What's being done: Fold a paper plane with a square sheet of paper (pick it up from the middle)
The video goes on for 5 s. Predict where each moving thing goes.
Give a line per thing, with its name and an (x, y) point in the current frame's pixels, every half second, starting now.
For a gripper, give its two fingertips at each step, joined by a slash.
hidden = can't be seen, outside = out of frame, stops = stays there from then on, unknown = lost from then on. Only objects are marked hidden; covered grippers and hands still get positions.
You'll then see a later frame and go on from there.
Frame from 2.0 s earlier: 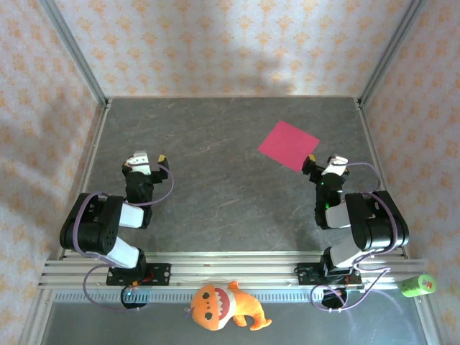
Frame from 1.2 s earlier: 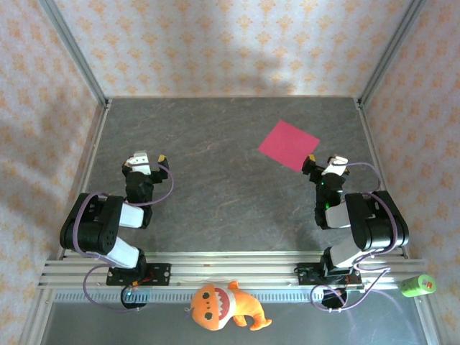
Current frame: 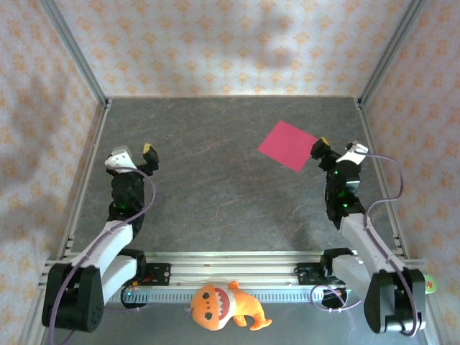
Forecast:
red square paper: (289, 145) (289, 145) (289, 145) (286, 149) (271, 166) (256, 184) (238, 191) (231, 191) stops
robot's left gripper: (119, 154)/(145, 145) (133, 158)/(155, 148) (137, 165)/(159, 156) (150, 168)/(170, 159) (155, 175)/(172, 168) (160, 186)/(175, 179) (167, 190)/(181, 180) (177, 190)/(193, 180) (214, 178)/(237, 172) (223, 187)/(248, 186) (216, 187)/(241, 185)
robot's right gripper: (323, 140)/(346, 152) (302, 156)/(316, 170) (287, 154)/(300, 171) (280, 133)/(294, 149) (271, 151)/(289, 162) (245, 184)/(264, 191) (227, 186)/(245, 195) (225, 182)/(245, 188) (271, 156)/(290, 169) (279, 159)/(298, 173) (279, 161)/(299, 174)

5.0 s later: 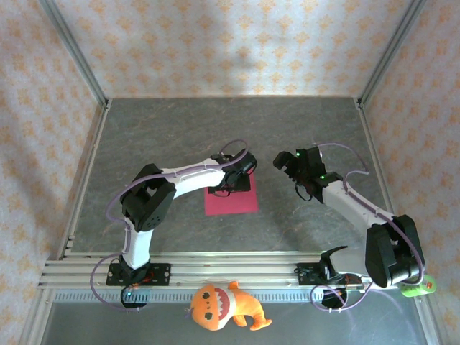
red square paper: (231, 190) (231, 190) (231, 190) (231, 190) (232, 189) (236, 185) (245, 179) (250, 180) (250, 185) (248, 185) (245, 185)
robot's left gripper: (216, 187)/(241, 185) (215, 191)/(240, 189) (216, 191)/(240, 190) (217, 191)/(239, 190) (220, 190)/(240, 190) (230, 190)/(239, 190) (238, 179)/(244, 175) (245, 181)/(250, 176) (243, 188)/(249, 183) (237, 188)/(249, 183) (228, 187)/(240, 184)
robot's right gripper: (279, 161)/(299, 174) (280, 162)/(299, 176) (279, 162)/(298, 176) (280, 164)/(298, 178) (283, 166)/(303, 180) (286, 164)/(305, 179) (282, 163)/(298, 180) (278, 162)/(290, 177) (275, 162)/(285, 176) (264, 167)/(277, 182) (263, 166)/(273, 179)

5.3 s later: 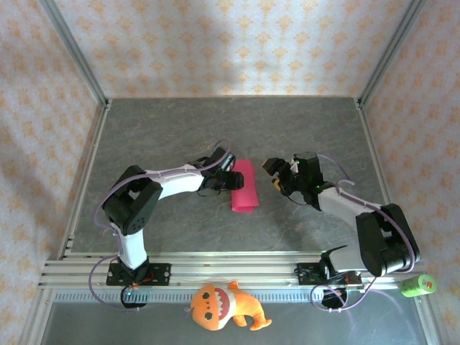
robot's right gripper: (263, 167)/(273, 180) (263, 169)/(271, 180) (254, 183)/(256, 185) (249, 188)/(249, 188) (250, 190)/(250, 190) (250, 190)/(250, 190) (250, 189)/(250, 189) (275, 169)/(276, 170) (276, 174)/(277, 174) stops

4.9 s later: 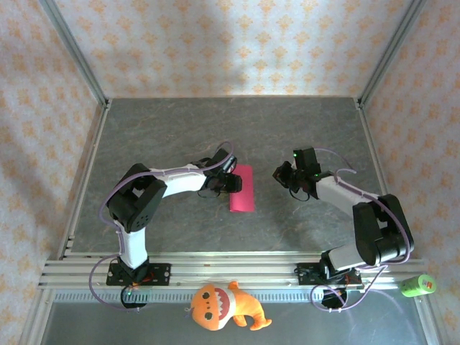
red square paper: (241, 188) (241, 188) (241, 188) (242, 188) (243, 188) (247, 189) stops
robot's left gripper: (227, 186)/(237, 186) (227, 186)/(237, 186) (227, 187)/(237, 186) (227, 187)/(237, 186) (227, 186)/(238, 186) (229, 176)/(236, 175) (249, 179)/(249, 179) (249, 186)/(250, 186) (243, 190)/(243, 190) (244, 184)/(245, 184) (239, 181)/(239, 180)
robot's right gripper: (274, 175)/(275, 176) (268, 180)/(268, 180) (252, 184)/(252, 184) (247, 186)/(247, 186) (246, 189)/(246, 189) (251, 190)/(251, 190) (256, 192)/(256, 192) stops

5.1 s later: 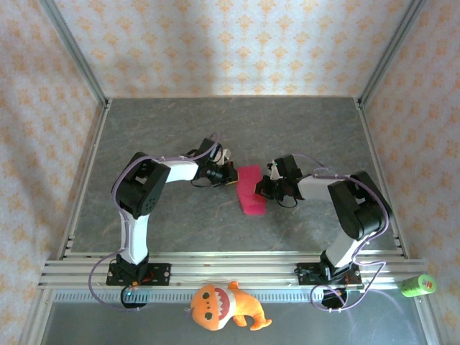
robot's left gripper: (238, 180)/(238, 179) (246, 177)/(246, 177) (236, 170)/(236, 169) (232, 164)/(233, 164) (252, 187)/(252, 187) (245, 197)/(245, 197) (241, 196)/(241, 196) (250, 198)/(250, 198) (242, 207)/(242, 207) (251, 196)/(252, 196) (245, 210)/(245, 210)

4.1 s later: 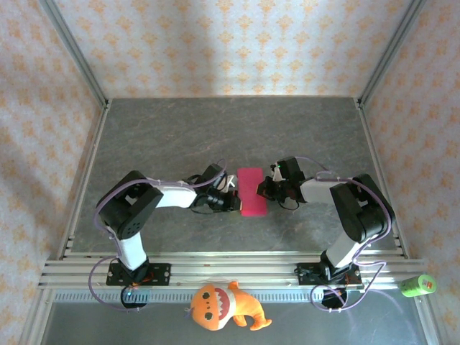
robot's left gripper: (241, 208)/(241, 208) (252, 199)/(252, 199) (243, 212)/(243, 212) (243, 204)/(243, 204) (249, 212)/(250, 212) (240, 219)/(240, 219) (231, 199)/(231, 199) (248, 172)/(249, 172) (253, 172)/(254, 172) (255, 173)/(255, 172) (245, 175)/(245, 175)
robot's right gripper: (258, 193)/(258, 193) (258, 193)/(258, 193) (258, 193)/(258, 193) (259, 193)/(259, 193) (259, 194)/(259, 194) (259, 194)/(259, 194) (255, 196)/(255, 196) (269, 197)/(271, 197) (273, 203)/(275, 205) (270, 205)/(273, 207) (267, 210)/(271, 212)

